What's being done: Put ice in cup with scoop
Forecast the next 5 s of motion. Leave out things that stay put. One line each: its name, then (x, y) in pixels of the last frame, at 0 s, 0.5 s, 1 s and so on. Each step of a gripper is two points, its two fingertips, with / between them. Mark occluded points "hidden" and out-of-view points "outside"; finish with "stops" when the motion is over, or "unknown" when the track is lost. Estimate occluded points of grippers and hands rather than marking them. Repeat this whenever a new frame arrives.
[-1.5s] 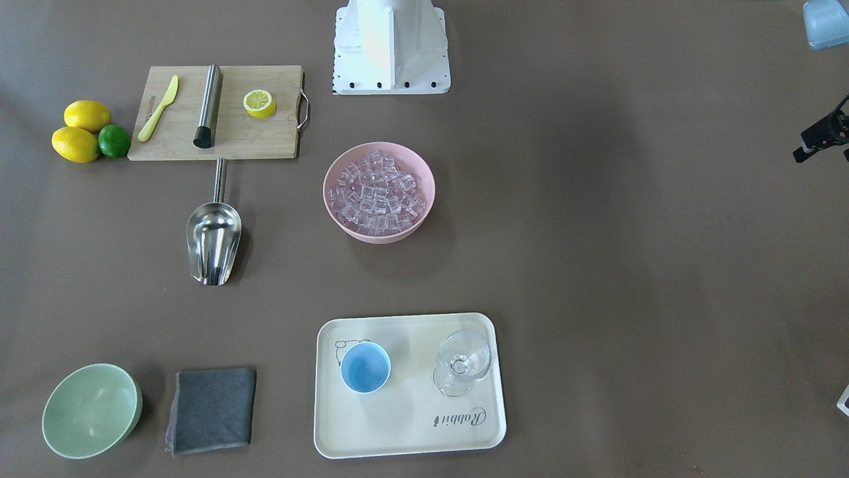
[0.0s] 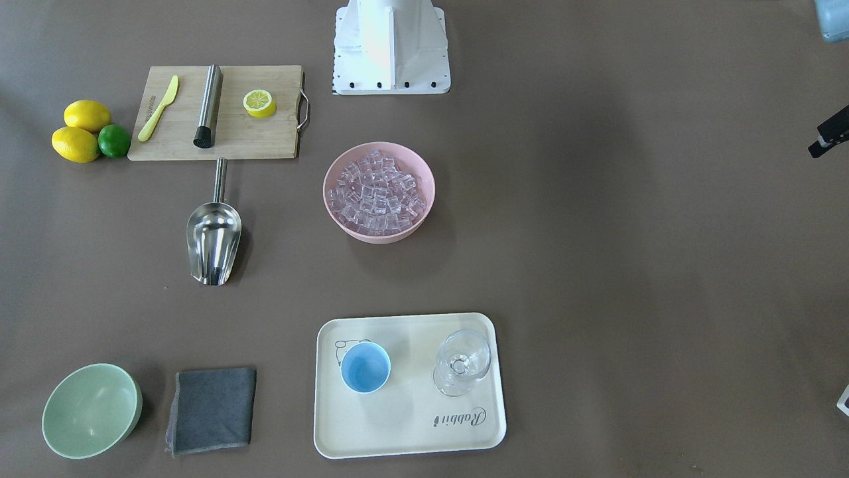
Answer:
robot's left gripper: outside/(810, 153) (846, 156)/(800, 156) (788, 181)/(741, 166) (683, 190)/(646, 157) (625, 199)/(596, 160) (573, 223)/(553, 185) (531, 229)/(519, 193) (505, 223)/(495, 186) (486, 213)/(478, 175) (482, 212)/(475, 173) (474, 213)/(467, 174)
robot's right gripper: outside outside (85, 181)/(25, 188) (180, 177)/(126, 181) (213, 174)/(164, 177) (232, 181)/(186, 182) (235, 182)/(193, 182) (235, 183)/(201, 183) (239, 178)/(207, 179) (240, 170)/(208, 173) (233, 174)/(201, 177)

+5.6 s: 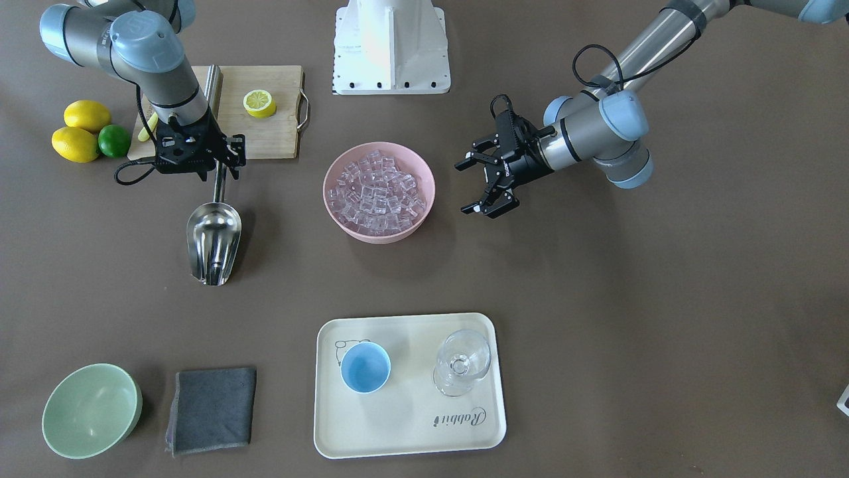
metal ice scoop: (215, 232) (215, 232) (215, 232) (215, 232) (207, 235) (178, 247) (173, 240) (205, 207) (237, 173) (261, 152) (284, 131)
robot's left gripper: (458, 215)/(451, 175) (450, 213)/(443, 174) (440, 208)/(432, 170) (440, 208)/(432, 170) (449, 218)/(439, 180) (447, 223)/(436, 184) (447, 224)/(435, 186) (443, 221)/(431, 183) stops
robot's right gripper: (236, 179)/(212, 180) (234, 179)/(213, 180) (231, 180)/(212, 180) (228, 180)/(216, 181) (217, 184)/(206, 184) (175, 193)/(163, 195) (149, 193)/(136, 199) (161, 160)/(149, 168) (196, 119)/(185, 128) (221, 93)/(212, 101) (230, 71)/(221, 79)

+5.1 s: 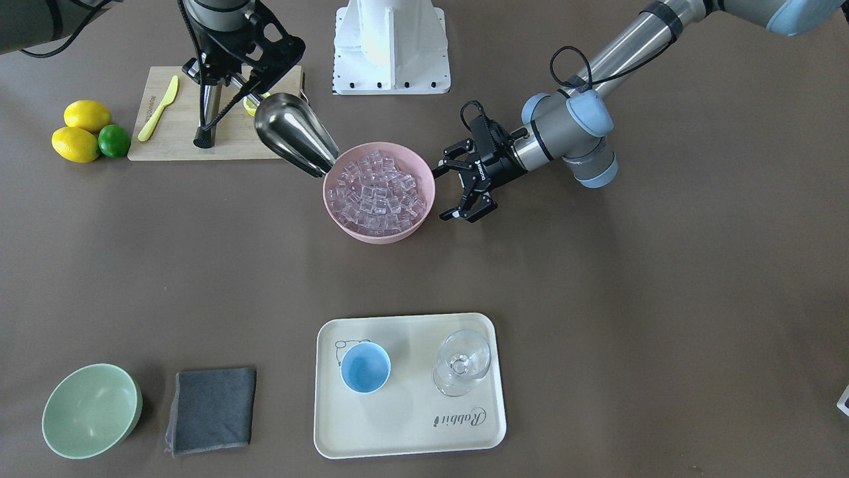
metal ice scoop: (288, 127) (297, 135) (306, 142) (316, 145) (326, 147) (335, 150) (342, 158) (348, 166) (352, 170) (358, 173) (369, 175)
portion of clear ice cubes: (377, 195) (377, 195) (377, 195) (377, 195) (377, 195) (377, 195) (378, 196) (380, 197) (382, 198) (391, 200) (403, 200)
robot's right gripper: (235, 72)/(225, 81) (255, 77)/(245, 85) (261, 84)/(251, 92) (273, 87)/(264, 95) (284, 88)/(275, 96) (288, 93)/(280, 101) (290, 99)/(282, 107) (304, 112)/(296, 120) (314, 124)/(306, 132) (322, 133)/(316, 142) (314, 132)/(309, 140)

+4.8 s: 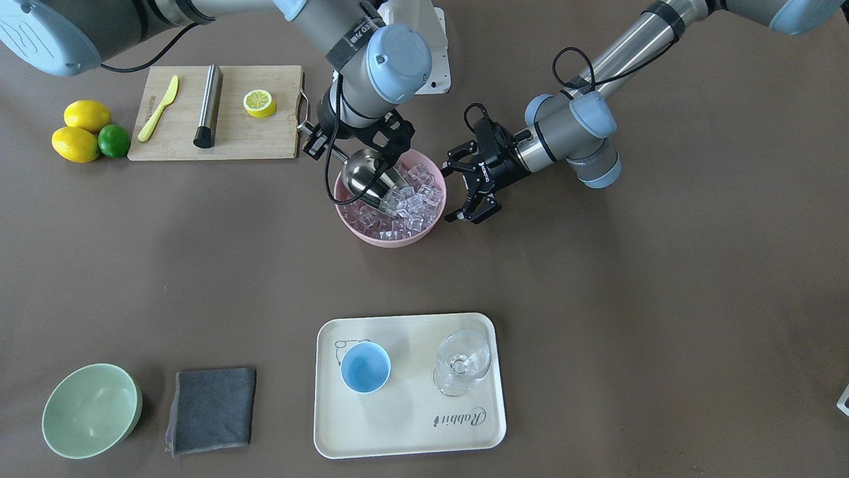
metal ice scoop: (367, 177) (371, 174) (376, 174) (381, 176) (386, 178) (385, 167) (383, 156) (381, 147) (359, 165) (336, 183) (322, 205)
portion of clear ice cubes: (401, 202) (406, 197) (410, 196) (413, 196) (417, 197) (416, 183) (416, 169) (414, 158) (384, 177) (354, 195) (334, 218)
robot's left gripper: (446, 222)/(434, 184) (450, 223)/(437, 185) (452, 225)/(439, 187) (454, 227)/(441, 189) (456, 228)/(443, 190) (460, 230)/(447, 192) (461, 230)/(448, 192) (461, 230)/(448, 192) (461, 230)/(448, 192) (462, 230)/(449, 192) (466, 234)/(453, 196)
robot's right gripper: (318, 134)/(311, 143) (314, 133)/(309, 142) (317, 136)/(312, 145) (328, 143)/(323, 152) (333, 150)/(328, 159) (326, 152)/(322, 161) (325, 151)/(321, 160) (320, 138)/(317, 148) (314, 132)/(311, 141) (296, 144)/(290, 154) (269, 174)/(260, 183)

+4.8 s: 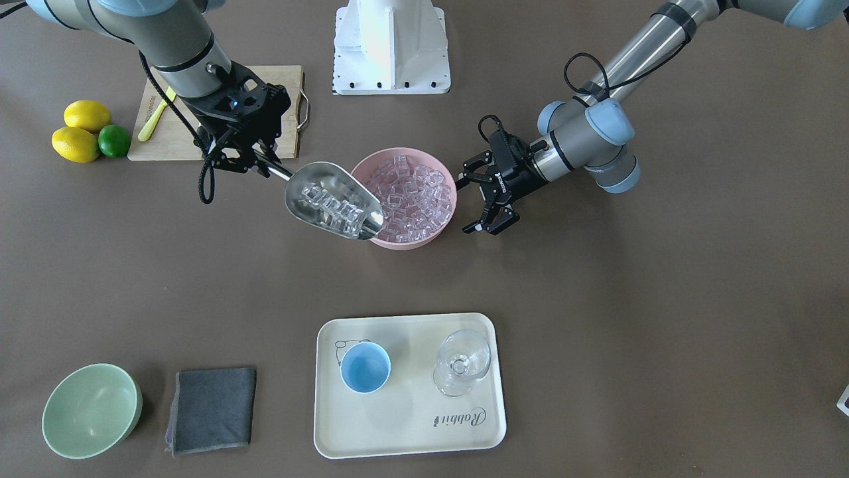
metal ice scoop: (322, 194) (322, 223) (322, 251) (326, 271) (332, 285) (338, 299) stops
portion of clear ice cubes: (336, 207) (332, 236) (328, 266) (331, 286) (338, 301) (345, 316) (349, 320) (350, 319) (353, 328) (356, 339) (360, 351)
robot's left gripper: (464, 232)/(451, 194) (474, 238)/(460, 200) (498, 247)/(480, 209) (534, 254)/(513, 215) (580, 255)/(552, 218) (640, 247)/(603, 216) (715, 245)/(667, 223) (763, 241)/(710, 225) (768, 232)/(715, 217) stops
robot's right gripper: (278, 163)/(269, 173) (270, 186)/(259, 193) (286, 190)/(275, 197) (305, 210)/(293, 216) (313, 224)/(300, 229) (319, 224)/(307, 229) (320, 219)/(308, 223) stops

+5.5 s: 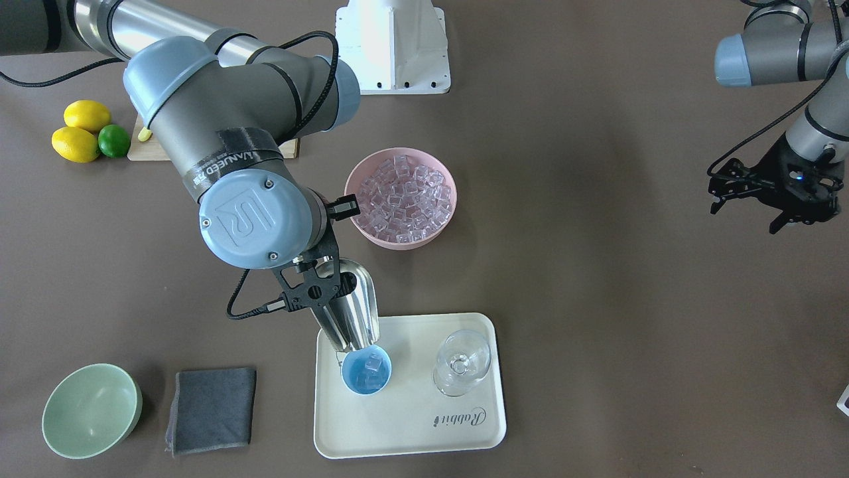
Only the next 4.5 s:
metal ice scoop: (344, 299) (283, 266) (222, 233) (164, 202) (161, 205) (170, 209) (186, 214) (201, 219) (196, 234) (192, 247)
robot's left gripper: (767, 227)/(714, 210) (772, 225)/(718, 208) (802, 220)/(746, 206) outside/(818, 189) outside outside outside stops
robot's right gripper: (325, 215)/(312, 219) (275, 192)/(262, 197) (197, 137)/(183, 140) (177, 139)/(164, 139) (177, 148)/(165, 148) (187, 156)/(175, 156) (207, 166)/(197, 166) (216, 167)/(205, 168) (207, 179)/(196, 179) (208, 192)/(196, 192)

